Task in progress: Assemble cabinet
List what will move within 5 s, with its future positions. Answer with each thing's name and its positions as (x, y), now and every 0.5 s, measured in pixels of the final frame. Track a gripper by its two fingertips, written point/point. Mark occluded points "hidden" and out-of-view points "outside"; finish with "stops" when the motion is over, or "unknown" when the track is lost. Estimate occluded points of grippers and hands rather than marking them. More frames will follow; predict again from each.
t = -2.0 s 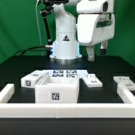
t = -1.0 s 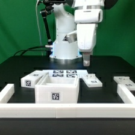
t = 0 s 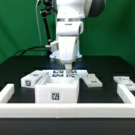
white cabinet body: (58, 89) (58, 89) (58, 89) (59, 88) (58, 88) (66, 89) (74, 91) (84, 93) (98, 95) (106, 95) (106, 95)
gripper: (69, 73)/(72, 67) (67, 85)/(70, 78) (69, 89)/(72, 81) (70, 86)/(71, 84) (70, 85)/(70, 85) (73, 85)/(73, 85) (84, 88)/(84, 88) (89, 89)/(89, 89) (103, 91)/(103, 91) (109, 91)/(109, 91) (110, 94)/(108, 89)

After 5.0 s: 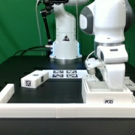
white cabinet door: (126, 83) (126, 83) (126, 83) (126, 83) (126, 83) (126, 83) (126, 82) (126, 83) (119, 75) (103, 73) (103, 74)
gripper: (110, 94)/(108, 89) (111, 82)/(107, 74) (121, 70)/(117, 64) (130, 77)/(126, 70) (129, 81)/(122, 74) (128, 83)/(122, 76) (127, 82)/(124, 79) (125, 81)/(125, 80) (118, 73)/(117, 73) (100, 71)/(100, 70) (101, 72)/(101, 71)

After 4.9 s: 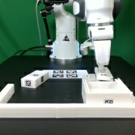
white cabinet door: (103, 74) (103, 74) (104, 74) (105, 74) (105, 74) (108, 77) (109, 80) (111, 82) (113, 86) (114, 87) (114, 87)
gripper: (101, 71)/(101, 71) (101, 72)/(100, 71) (102, 72)/(102, 72) (104, 72)/(104, 71) (104, 72)/(103, 71) (105, 74)/(105, 74) (107, 78)/(106, 77) (108, 79)/(107, 78) (111, 84)/(110, 84) (111, 84)/(110, 84) (112, 83)/(109, 78)

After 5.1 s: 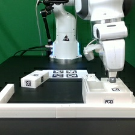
white cabinet door: (92, 81) (92, 81) (92, 81) (92, 81) (92, 81) (92, 81) (92, 81) (92, 81) (92, 80) (90, 76) (86, 70)
gripper: (112, 80)/(109, 76) (107, 64)/(104, 60) (99, 64)/(95, 60) (99, 68)/(88, 64) (96, 69)/(86, 65) (97, 74)/(88, 69) (96, 80)/(87, 73) (94, 80)/(88, 75) (91, 79)/(90, 78) (90, 79)/(90, 78) (85, 67)/(84, 67)

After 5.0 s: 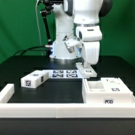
white cabinet door: (86, 70) (84, 69) (87, 70) (91, 71) (92, 71) (89, 74) (90, 74) (89, 75) (91, 77) (93, 80) (95, 82)
gripper: (85, 67)/(84, 67) (83, 67)/(83, 66) (85, 68)/(84, 67) (87, 68)/(87, 67) (91, 69)/(91, 68) (89, 71)/(89, 71) (90, 72)/(90, 71) (88, 73)/(88, 72) (88, 73)/(88, 72) (90, 76)/(90, 76) (93, 80)/(93, 79)

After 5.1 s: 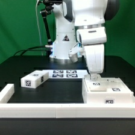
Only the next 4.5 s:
white cabinet door: (95, 83) (97, 86) (97, 87) stops
gripper: (93, 80)/(93, 79) (95, 84)/(95, 83) (95, 84)/(95, 84) (96, 76)/(93, 71) (90, 62)/(95, 60) (91, 62)/(96, 60) (90, 62)/(96, 60) (85, 66)/(100, 63) (83, 66)/(104, 63) (86, 76)/(109, 73)

